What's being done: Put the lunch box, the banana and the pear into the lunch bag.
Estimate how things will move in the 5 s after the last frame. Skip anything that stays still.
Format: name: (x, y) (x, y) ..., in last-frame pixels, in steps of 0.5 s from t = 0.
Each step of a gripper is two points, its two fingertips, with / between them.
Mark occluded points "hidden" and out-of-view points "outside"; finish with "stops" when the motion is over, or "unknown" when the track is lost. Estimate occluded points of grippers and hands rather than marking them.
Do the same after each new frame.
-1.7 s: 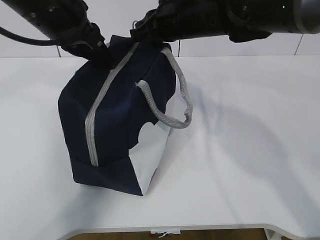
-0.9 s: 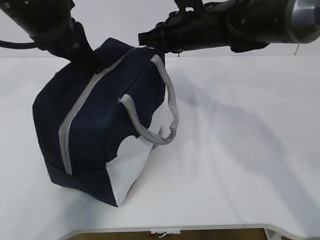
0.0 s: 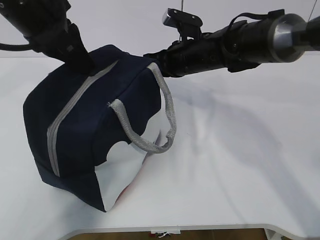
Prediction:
robot's left gripper: (90, 68)/(90, 68) (89, 69)/(89, 69) (88, 69)/(89, 70) (86, 58)/(98, 66) (62, 56)/(76, 66) (41, 42)/(57, 50) outside/(7, 73) outside outside outside outside
robot's right gripper: (153, 69)/(153, 69) (152, 76)/(152, 76) (146, 69)/(157, 70) (145, 41)/(159, 41) (138, 13)/(152, 13) outside outside outside stops

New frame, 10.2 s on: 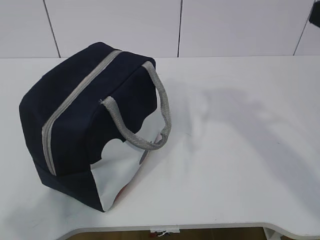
robot's right gripper: (309, 16)/outside (319, 47)/outside outside outside outside outside outside outside outside outside outside

